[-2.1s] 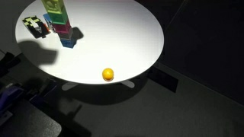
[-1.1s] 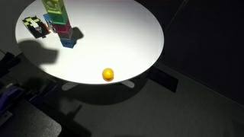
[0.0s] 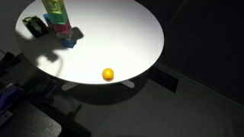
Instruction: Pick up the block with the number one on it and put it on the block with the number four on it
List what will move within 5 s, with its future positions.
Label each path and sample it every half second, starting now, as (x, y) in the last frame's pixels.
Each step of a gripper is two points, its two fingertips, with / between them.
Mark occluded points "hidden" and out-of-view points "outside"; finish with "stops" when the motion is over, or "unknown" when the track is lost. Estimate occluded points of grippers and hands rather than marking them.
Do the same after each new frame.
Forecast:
gripper: outside outside outside outside outside outside outside outside outside (25, 6)/outside (28, 11)/(15, 3)

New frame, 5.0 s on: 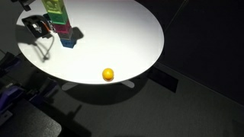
black and lime checkered toy car: (36, 27) (36, 27) (36, 27) (36, 27) (36, 27) (36, 27) (36, 27) (37, 27) (36, 28) (33, 27) (27, 18)
gripper: (28, 11)/(15, 3) (28, 11)/(16, 3) (29, 17)/(16, 10) (29, 22)/(18, 15) (30, 23)/(20, 16) (32, 24)/(22, 17) (33, 25)/(23, 19) (36, 28)/(26, 22) (36, 28)/(29, 25) (29, 27)/(26, 26) (22, 17)/(19, 16)

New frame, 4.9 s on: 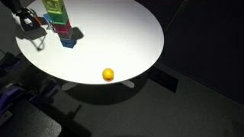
black and lime checkered toy car: (27, 19) (27, 11) (31, 6) (36, 3) (43, 4) (47, 6) (47, 8) (46, 9) stops
gripper: (22, 18)/(20, 18) (22, 10)/(19, 9) (27, 3)/(24, 2) outside (38, 2)/(36, 1) (42, 4)/(40, 3) (42, 6)/(41, 6) (44, 6)/(38, 4) (43, 4)/(34, 1) outside outside

